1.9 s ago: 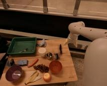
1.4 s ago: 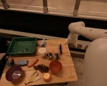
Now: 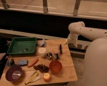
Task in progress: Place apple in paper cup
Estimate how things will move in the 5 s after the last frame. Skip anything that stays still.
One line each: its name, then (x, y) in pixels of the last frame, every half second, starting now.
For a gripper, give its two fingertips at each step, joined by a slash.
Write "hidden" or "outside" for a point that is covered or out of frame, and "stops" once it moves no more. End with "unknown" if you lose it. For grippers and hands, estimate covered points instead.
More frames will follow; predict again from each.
robot's right gripper: (65, 45)/(77, 46) (62, 50)/(73, 48) (56, 60)/(65, 54) (45, 66)/(53, 57) (41, 67)/(49, 57) (43, 68)/(51, 58) (43, 70)/(51, 60) (41, 72)/(49, 62) (40, 76)/(47, 64) (40, 79)/(47, 67) (40, 79)/(47, 67)

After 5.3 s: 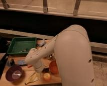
apple: (47, 77) (47, 77) (47, 76) (47, 74) (47, 72) (45, 66) (44, 57) (44, 51) (44, 50) (42, 49) (41, 48)
red bowl: (56, 67) (57, 67) (58, 67) stops
robot's right gripper: (41, 79)/(48, 67) (43, 79)/(50, 68) (44, 79)/(52, 69) (47, 78)/(51, 72) (48, 74)/(48, 73) (46, 67)/(47, 67) (45, 57)/(46, 56) (46, 50)/(46, 50) (45, 50)/(46, 50) (45, 50)/(46, 50) (40, 48)/(40, 47)

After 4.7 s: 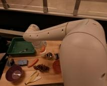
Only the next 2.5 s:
apple: (41, 49) (41, 48) (41, 46) (41, 46) (41, 48) (42, 50)
robot's right gripper: (43, 49)/(43, 49) (40, 47)/(40, 46) (39, 46)/(42, 45) (38, 48)/(46, 44) (38, 49)/(48, 45) (38, 49)/(48, 45)

